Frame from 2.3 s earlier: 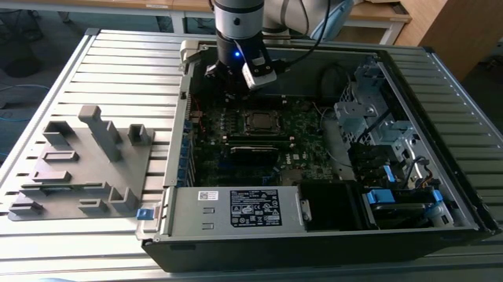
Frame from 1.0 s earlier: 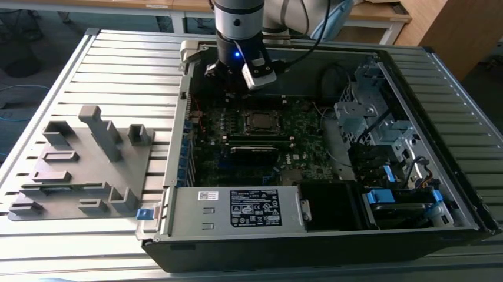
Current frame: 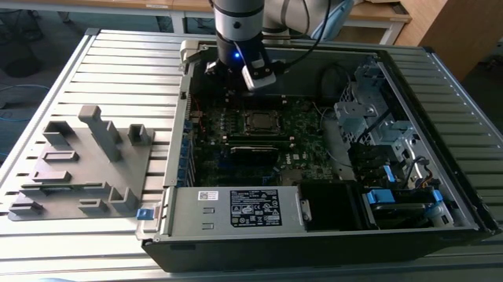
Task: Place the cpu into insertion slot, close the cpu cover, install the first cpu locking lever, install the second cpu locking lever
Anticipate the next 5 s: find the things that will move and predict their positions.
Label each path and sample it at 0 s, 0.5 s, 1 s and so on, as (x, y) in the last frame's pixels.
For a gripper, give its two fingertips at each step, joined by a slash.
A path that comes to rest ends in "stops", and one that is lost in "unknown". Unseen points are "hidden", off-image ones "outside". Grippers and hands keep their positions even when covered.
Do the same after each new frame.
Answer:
gripper: (242, 103)/(242, 103) (241, 102)/(241, 102) (238, 102)/(238, 102) (237, 100)/(237, 100) (237, 98)/(236, 98) (236, 95)/(236, 95) (236, 93)/(236, 93) (238, 93)/(238, 93) (242, 93)/(242, 93) (245, 93)/(245, 93) (249, 93)/(249, 93)

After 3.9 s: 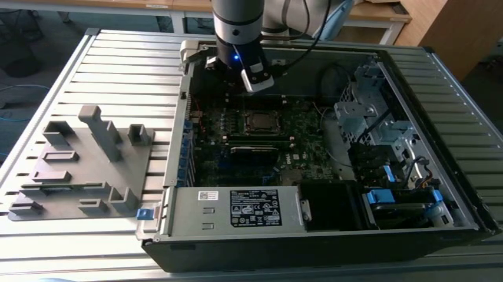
gripper: (241, 93)/(241, 93) (245, 93)/(245, 93) (248, 93)/(248, 93) (250, 93)/(250, 93) (251, 93)/(251, 93) (251, 93)/(251, 93) stops

